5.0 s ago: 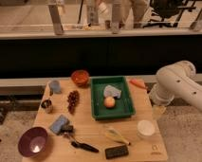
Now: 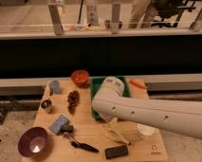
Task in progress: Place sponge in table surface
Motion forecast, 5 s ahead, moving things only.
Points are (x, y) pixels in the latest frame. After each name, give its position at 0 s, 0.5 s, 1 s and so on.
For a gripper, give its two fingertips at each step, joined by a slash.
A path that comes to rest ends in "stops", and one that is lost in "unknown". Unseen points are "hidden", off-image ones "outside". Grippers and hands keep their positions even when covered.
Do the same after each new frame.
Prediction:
robot's right gripper: (113, 124)/(98, 104) (108, 123)/(91, 105) (103, 122)/(85, 105) (98, 121)/(80, 105) (93, 119)/(75, 105) (89, 118)/(71, 105) (88, 118)/(69, 105) (86, 117)/(67, 105) (83, 117)/(65, 106) (81, 117)/(62, 106) (78, 117)/(59, 107)

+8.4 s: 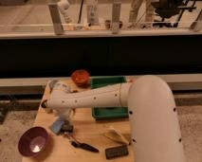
blue sponge: (59, 125) (59, 125) (58, 126) (58, 126) (58, 125) (58, 125) (59, 124) (59, 123) (59, 122) (58, 120) (57, 119)
robot's right gripper: (73, 118)/(54, 113) (72, 118)/(51, 115) (71, 119)/(51, 117) (67, 120)/(56, 119) (68, 120)/(54, 118) (65, 118)/(57, 117) (63, 115)/(61, 115) (70, 115)/(57, 113) (65, 113)/(60, 112) (62, 112)/(61, 112) (60, 110)/(59, 110)

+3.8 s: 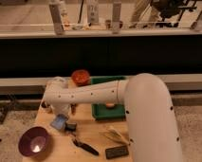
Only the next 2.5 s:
blue sponge: (60, 122) (59, 121) (57, 119) (57, 118) (57, 116) (55, 114)
robot's right gripper: (68, 115)/(58, 113) (63, 112)/(62, 112) (61, 111)/(60, 111) (61, 108)/(60, 108) (61, 107)/(60, 107) (59, 104)/(57, 104)

